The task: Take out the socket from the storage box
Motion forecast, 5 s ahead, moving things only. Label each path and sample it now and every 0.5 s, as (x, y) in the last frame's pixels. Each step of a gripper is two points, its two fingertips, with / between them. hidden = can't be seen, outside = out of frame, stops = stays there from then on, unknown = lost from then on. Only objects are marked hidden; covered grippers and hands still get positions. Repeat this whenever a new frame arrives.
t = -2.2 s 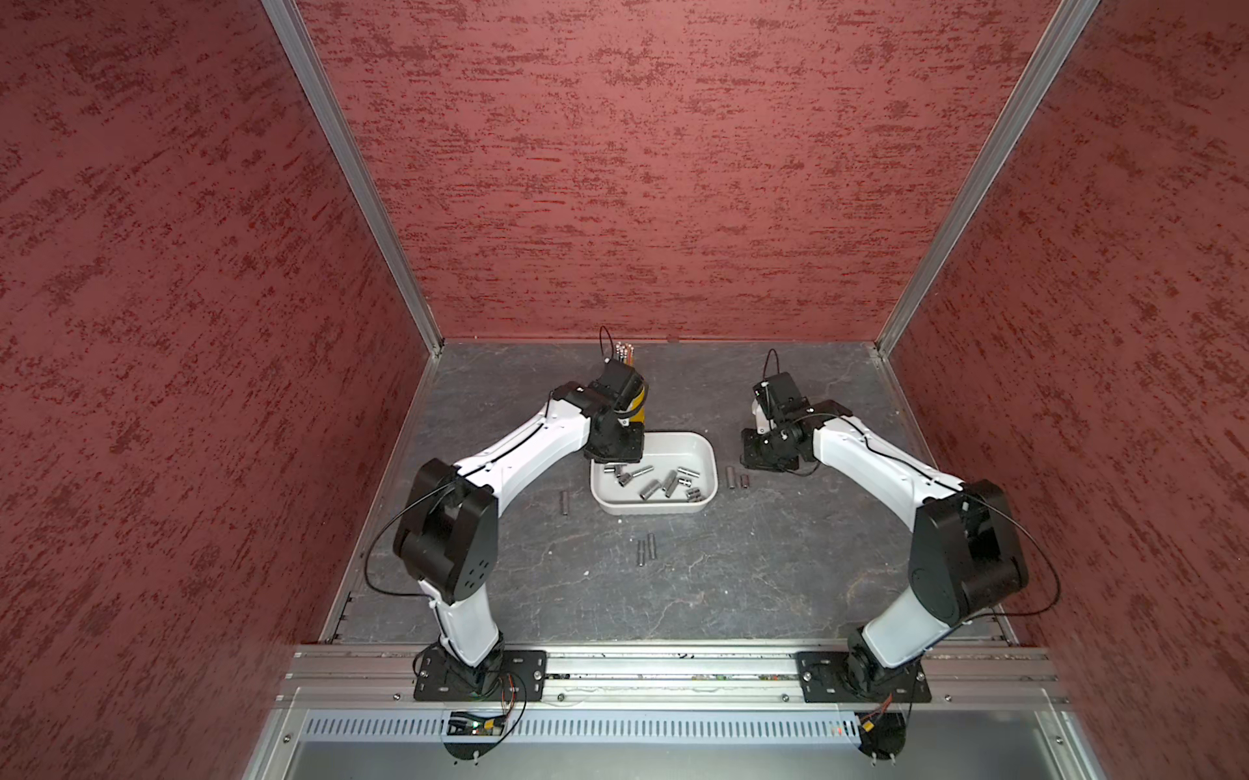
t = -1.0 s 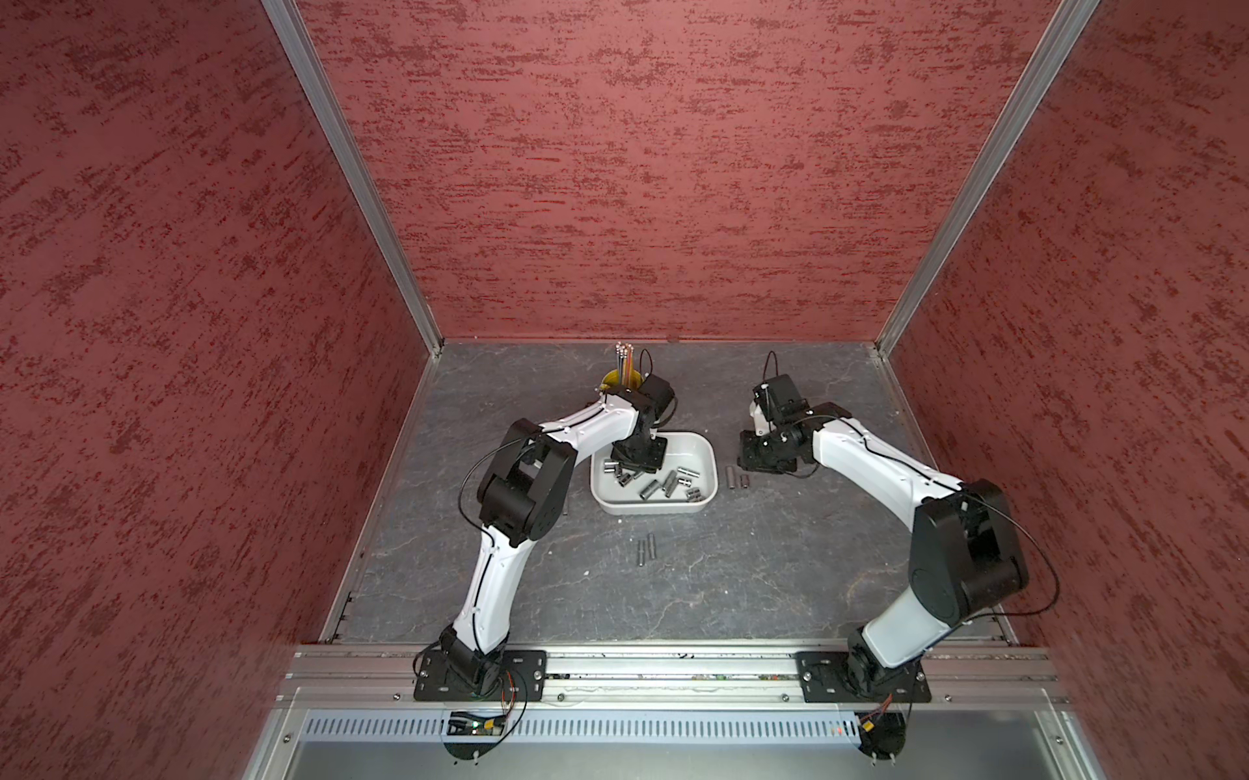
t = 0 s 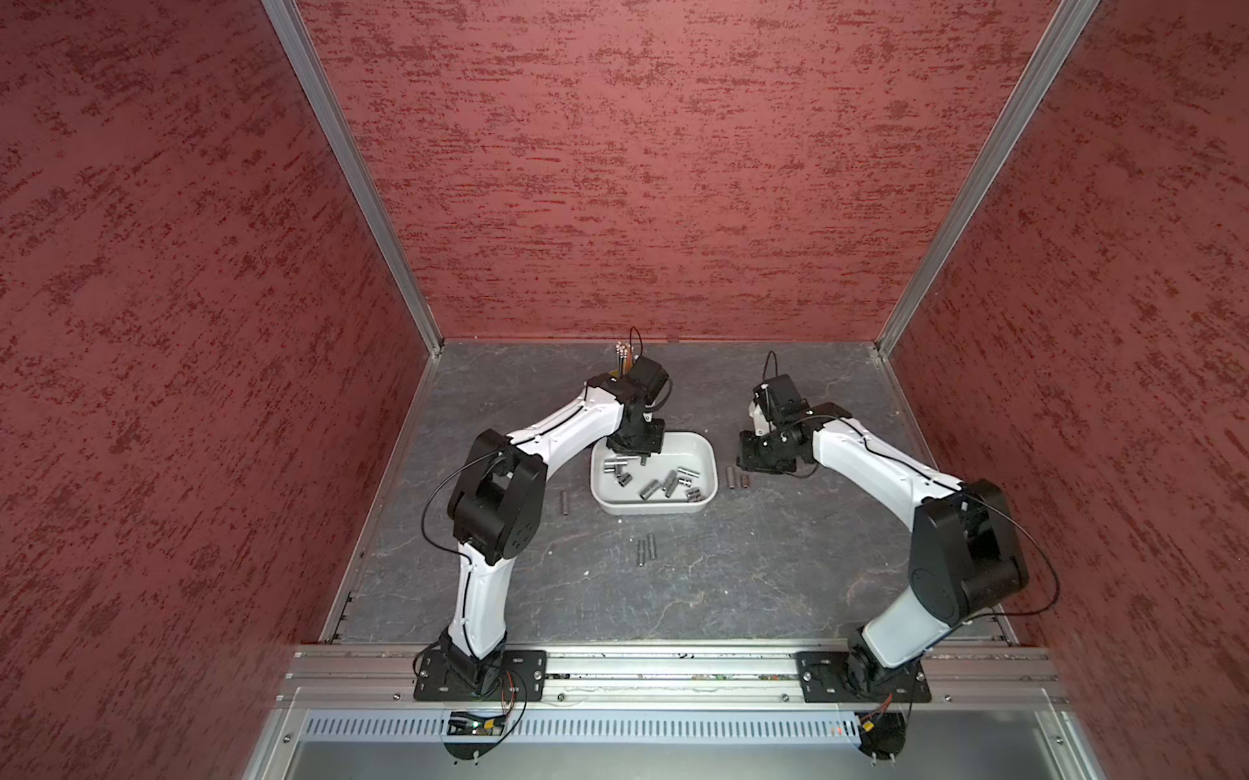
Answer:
slim metal socket: (644, 458) hidden hidden hidden hidden (624, 552) stops
robot's left gripper: (644, 451)/(649, 452) (631, 479)/(637, 479) (617, 550)/(622, 550) (623, 553)/(628, 553) (622, 549)/(634, 548) (618, 551)/(634, 550) (613, 535)/(631, 534) (560, 506)/(578, 502) (553, 502)/(570, 497) stops
robot's right gripper: (738, 463)/(752, 464) (738, 463)/(752, 464) (738, 463)/(752, 464) (738, 465)/(752, 466) (738, 466)/(752, 467) (738, 466)/(752, 467) (732, 469)/(746, 469) (684, 461)/(697, 458) (680, 470)/(691, 464) stops

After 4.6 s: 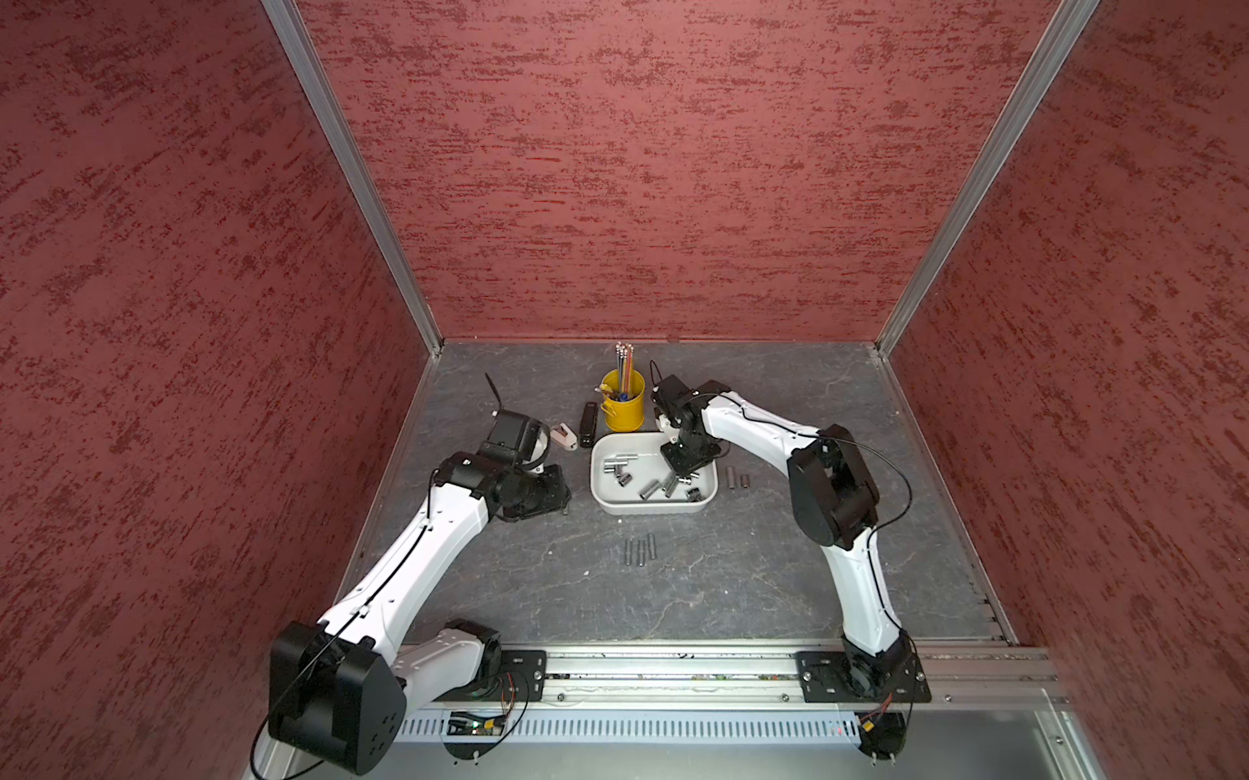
slim metal socket: hidden hidden (679, 460) hidden hidden hidden hidden (665, 548) stops
robot's left gripper: (552, 501)/(570, 496) (552, 501)/(570, 496) (551, 500)/(569, 495) (551, 497)/(569, 492) (552, 496)/(570, 491) (553, 497)/(571, 493) (553, 497)/(571, 493) (554, 498)/(572, 493) (580, 487)/(599, 485) (624, 453)/(643, 455) (614, 450)/(632, 455)
robot's right gripper: (680, 473)/(691, 468) (686, 472)/(689, 471) (674, 453)/(678, 453) (674, 467)/(678, 468) (664, 542)/(668, 543) (661, 548)/(665, 548) (659, 546)/(667, 547) (657, 545)/(668, 545) (663, 519)/(675, 519) (706, 485)/(719, 486) (710, 484)/(723, 485)

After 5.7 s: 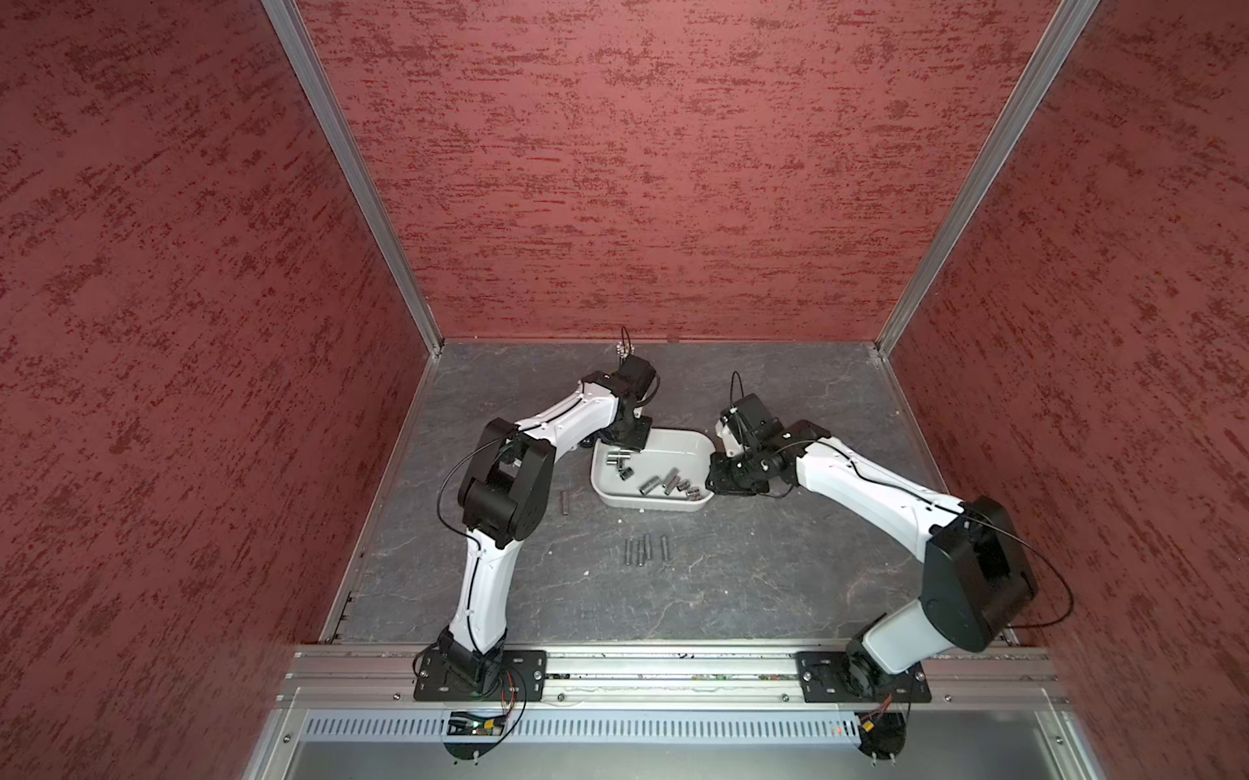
yellow pencil cup: hidden hidden (625, 397) (634, 393) (648, 384) stops
robot's left gripper: (621, 442)/(637, 446) (621, 441)/(638, 446) (622, 444)/(639, 448) (620, 463)/(638, 468) (614, 479)/(633, 482) (609, 476)/(629, 479) (616, 454)/(633, 458) (616, 449)/(632, 458) (615, 455)/(626, 462) stops

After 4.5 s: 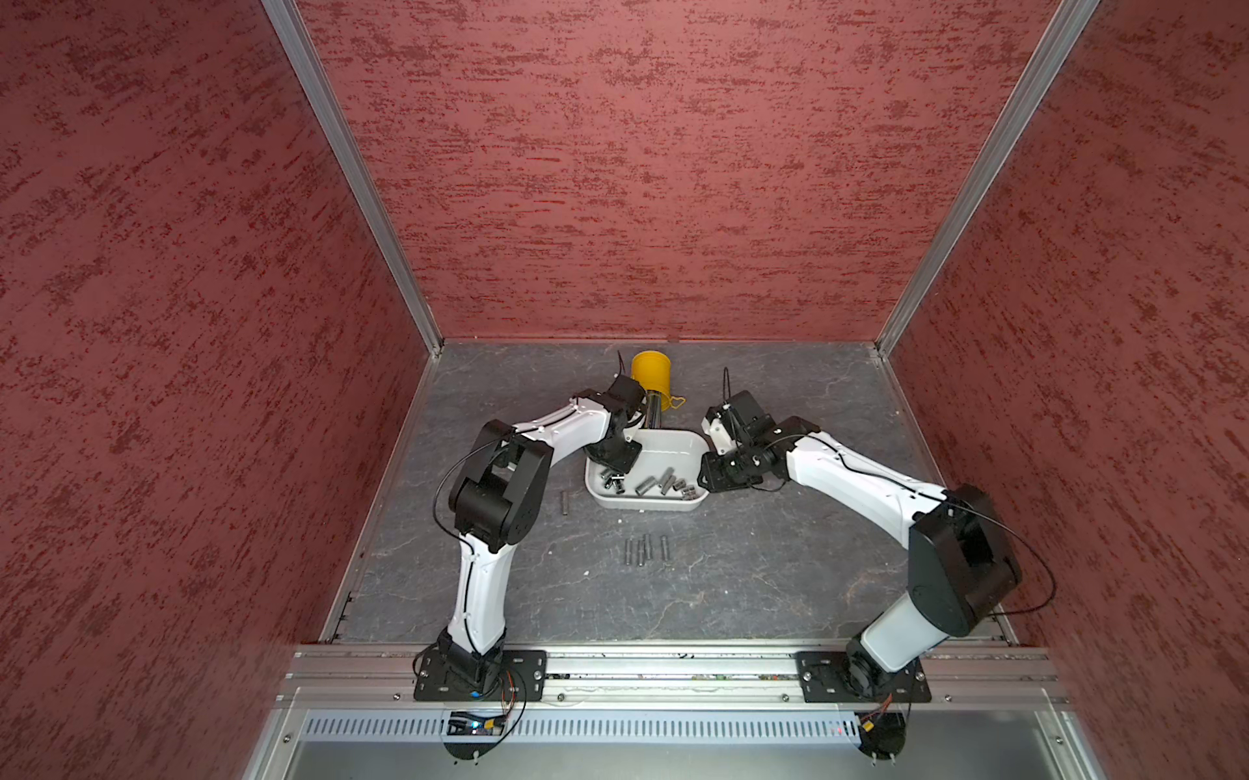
slim metal socket: (611, 472) (611, 474) (614, 465) hidden hidden hidden hidden (548, 517) stops
robot's left gripper: (612, 462)/(624, 468) (613, 464)/(620, 466) (617, 448)/(625, 449) (595, 464)/(603, 464) (564, 537)/(572, 535) (547, 524)/(555, 522) (542, 512)/(550, 510) (540, 511)/(555, 505) (531, 500)/(556, 491) (525, 487)/(552, 477) (528, 489)/(555, 480)
robot's right gripper: (699, 482)/(714, 480) (700, 487)/(715, 485) (700, 487)/(715, 485) (701, 481)/(716, 480) (703, 480)/(718, 478) (704, 482)/(719, 480) (704, 482)/(719, 480) (704, 482)/(719, 480) (696, 472)/(710, 470) (623, 455)/(634, 449) (609, 456)/(619, 448)

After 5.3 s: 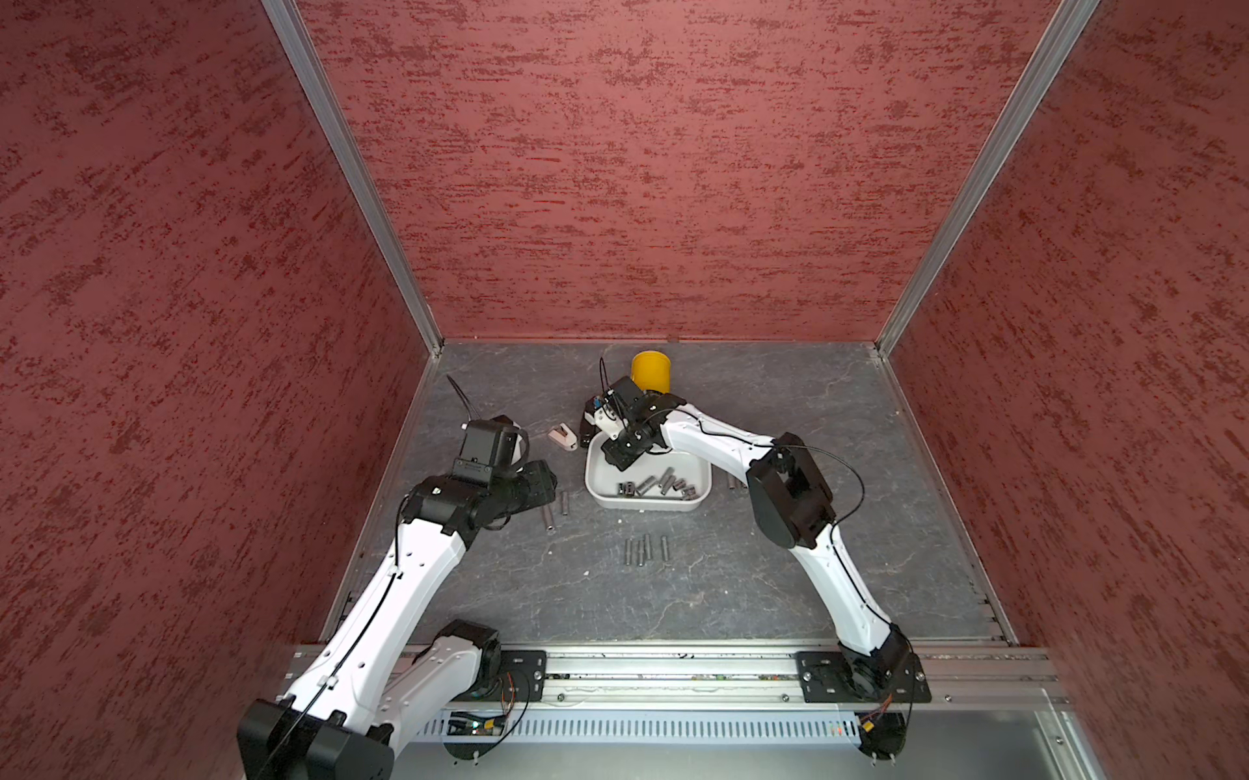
robot's right gripper: (609, 459)/(617, 452) (614, 460)/(618, 456) (613, 460)/(622, 453) (623, 462)/(633, 456) (629, 469)/(642, 462) (635, 474)/(652, 467) (638, 476)/(647, 473) (637, 468)/(643, 465) (640, 453)/(647, 451) (733, 455)/(740, 454) (754, 482)/(762, 482)

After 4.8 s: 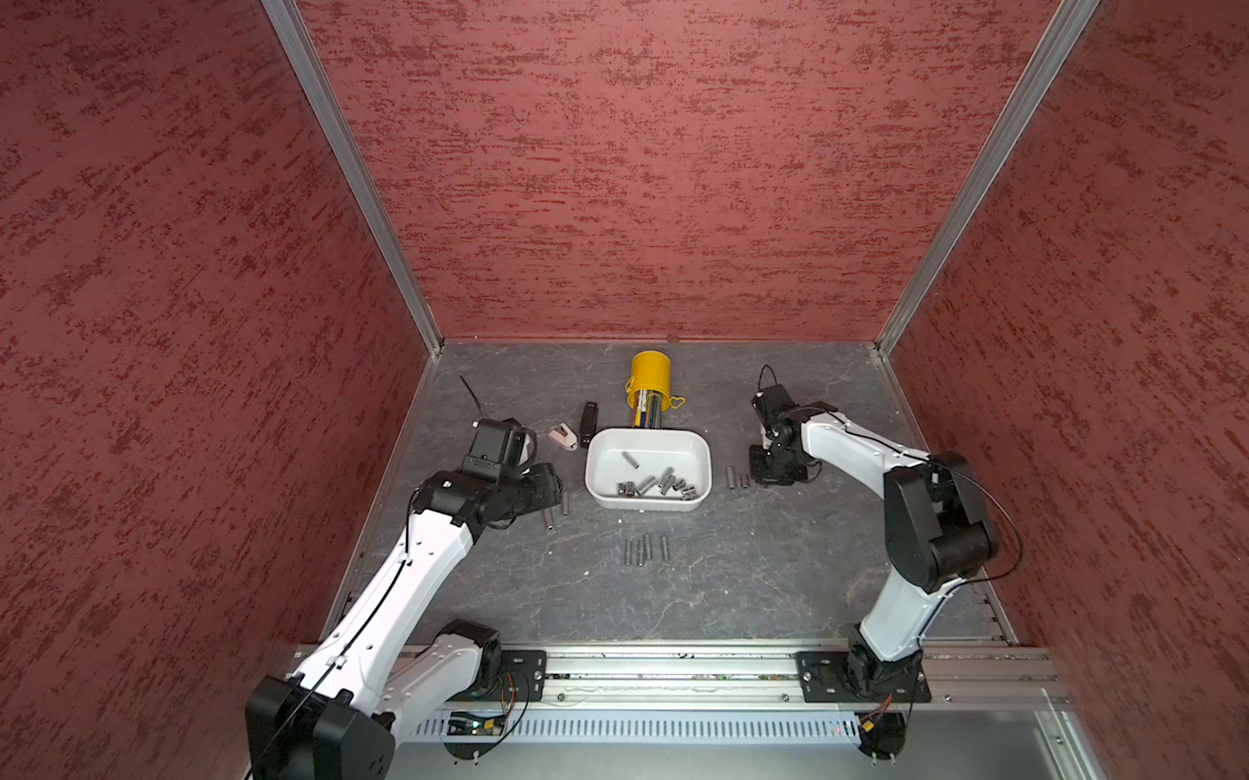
robot's right gripper: (760, 481)/(767, 482) (753, 484)/(762, 485) (751, 484)/(763, 485) (751, 473)/(763, 473) (682, 451)/(695, 450) (630, 449)/(643, 446) (627, 459)/(638, 455) (630, 461)/(635, 459) (631, 452)/(635, 451) (667, 475)/(672, 474) (686, 545)/(690, 545)

